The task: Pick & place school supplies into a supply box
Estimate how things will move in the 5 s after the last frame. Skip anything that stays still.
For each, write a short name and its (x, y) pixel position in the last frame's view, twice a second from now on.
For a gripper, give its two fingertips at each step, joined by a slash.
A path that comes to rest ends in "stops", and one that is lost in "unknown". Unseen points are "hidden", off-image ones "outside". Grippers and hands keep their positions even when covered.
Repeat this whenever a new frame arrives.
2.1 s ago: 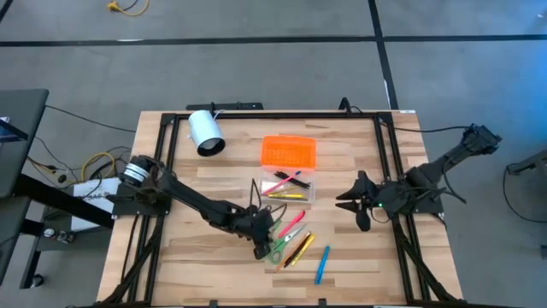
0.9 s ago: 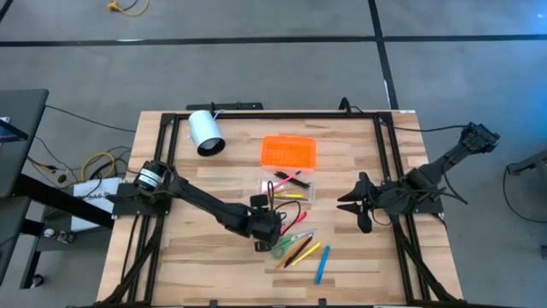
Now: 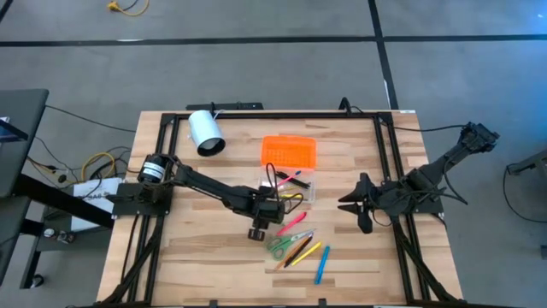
green pen: (275, 240) (277, 241) (278, 242) (280, 242) (282, 243) (283, 243) hidden hidden (285, 187) stops
robot's left gripper: (270, 213)/(269, 220) (266, 216)/(265, 222) (263, 224)/(263, 225) (266, 224)/(266, 224) (268, 228)/(268, 229) (269, 228)/(269, 229) (282, 220)/(282, 221) (288, 184)/(288, 185) (287, 176)/(287, 178) (286, 174)/(288, 182) (279, 189)/(279, 198)
robot's right gripper: (338, 207)/(339, 202) (338, 206)/(339, 201) (338, 206)/(339, 201) (339, 206)/(339, 201) (339, 206)/(339, 201) (338, 206)/(339, 201) (338, 206)/(339, 201) (337, 205)/(338, 200) (334, 208)/(335, 202) (331, 210)/(332, 205) (324, 209)/(325, 203)

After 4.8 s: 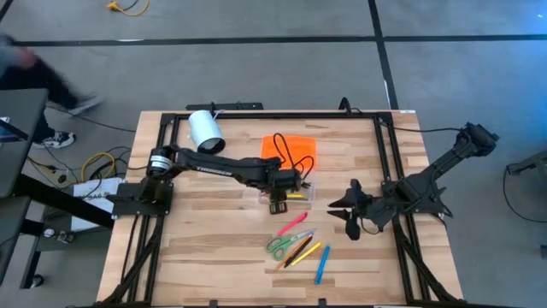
robot's left gripper: (281, 185)/(283, 193) (272, 192)/(272, 201) (251, 196)/(252, 205) (231, 199)/(234, 207) (228, 199)/(230, 207) (226, 198)/(229, 206) (227, 195)/(230, 203) (227, 193)/(230, 201) stops
robot's right gripper: (328, 212)/(329, 206) (319, 205)/(320, 200) (306, 221)/(305, 216) (291, 223)/(289, 218) (289, 229)/(287, 224) (295, 226)/(293, 220) (300, 225)/(299, 221) (302, 225)/(302, 224) stops

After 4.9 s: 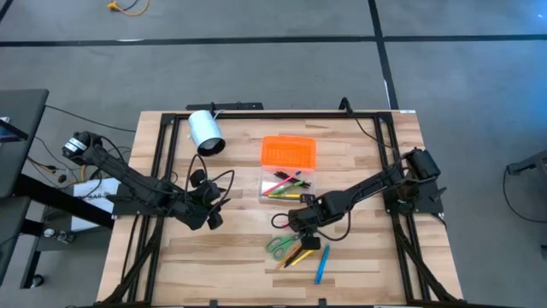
pink highlighter: (298, 222) (296, 203) (292, 182) (292, 190) (292, 197) stops
robot's left gripper: (227, 191)/(230, 199) (226, 188)/(230, 196) (226, 186)/(230, 194) (226, 185)/(230, 193) (228, 185)/(232, 193) (248, 204)/(249, 213) (273, 235)/(274, 244) stops
robot's right gripper: (300, 227)/(300, 226) (295, 209)/(295, 208) (291, 186)/(291, 186) (291, 186)/(291, 182) (291, 189)/(291, 183) (307, 180)/(307, 174) (328, 180)/(329, 174) (348, 179)/(349, 173) (357, 179)/(359, 173) stops

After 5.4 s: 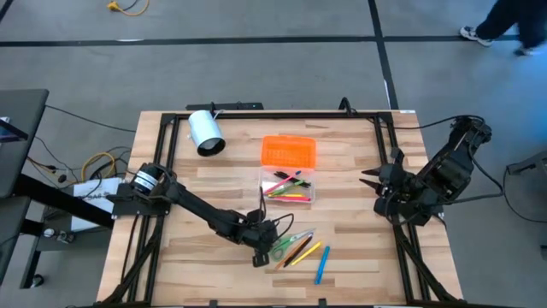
green-handled scissors: (287, 243) (284, 242) (283, 241) (282, 239) (281, 225) (279, 203) (278, 184) (281, 182) stops
robot's left gripper: (270, 239)/(271, 247) (257, 235)/(258, 241) (257, 234)/(257, 235) (259, 232)/(260, 233) (268, 226)/(269, 226) (279, 217)/(279, 218) (273, 192)/(273, 192) (264, 173)/(264, 173) (263, 173)/(264, 175) (264, 173)/(268, 180) (271, 173)/(275, 182)
robot's right gripper: (360, 179)/(362, 173) (360, 179)/(362, 173) (360, 179)/(362, 173) (360, 179)/(362, 173) (360, 179)/(362, 173) (359, 181)/(361, 175) (359, 182)/(360, 175) (359, 182)/(361, 175) (358, 181)/(360, 175) (358, 181)/(360, 174) (347, 201)/(349, 195)

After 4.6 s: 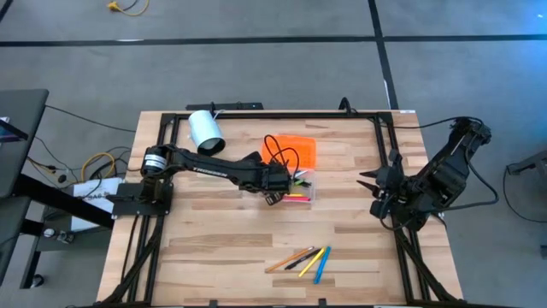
orange pencil: (290, 259) (290, 259) (290, 259) (290, 259) (290, 259) (290, 259) (290, 259) (289, 259) (289, 259) (283, 241) (276, 223)
black pen: (303, 259) (303, 259) (303, 259) (303, 259) (303, 259) (303, 259) (303, 259) (302, 258) (301, 258) (299, 253) (298, 249)
yellow pen: (312, 262) (312, 262) (312, 262) (312, 262) (312, 262) (312, 262) (312, 262) (310, 259) (309, 256) (307, 253) (305, 251)
blue marker: (322, 265) (322, 265) (322, 265) (322, 265) (322, 265) (322, 265) (320, 263) (319, 262) (317, 260) (315, 256) (314, 253)
robot's left gripper: (266, 172)/(270, 179) (269, 176)/(272, 186) (243, 193)/(245, 203) (238, 199)/(242, 207) stops
robot's right gripper: (358, 181)/(360, 175) (340, 209)/(341, 203) (322, 249)/(321, 243) (331, 258)/(329, 252) (329, 256)/(326, 251) (330, 255)/(327, 249) (329, 254)/(327, 248) (333, 254)/(330, 248) (330, 256)/(328, 250) (330, 252)/(330, 251) (330, 251)/(329, 250)

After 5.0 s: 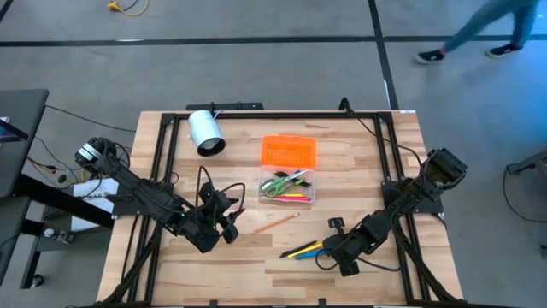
orange pencil: (276, 223) (270, 212) stops
blue marker: (314, 253) (312, 251) (305, 236) (296, 196) (290, 180) (287, 181) (286, 184) (287, 187) (287, 191) stops
robot's left gripper: (240, 201)/(244, 209) (239, 200)/(244, 208) (238, 197)/(243, 205) (238, 194)/(244, 202) (238, 194)/(244, 202) (238, 192)/(244, 200) (238, 192)/(244, 200) (238, 193)/(243, 201) (239, 206)/(243, 214) (246, 209)/(249, 217) (254, 215)/(257, 223)
robot's right gripper: (330, 251)/(329, 250) (327, 253)/(327, 252) (322, 236)/(322, 235) (310, 194)/(311, 193) (302, 184)/(302, 183) (300, 181)/(300, 180) (297, 189)/(297, 187) (298, 190)/(299, 185) (299, 197)/(300, 188) (313, 209)/(314, 201) (321, 215)/(322, 208)

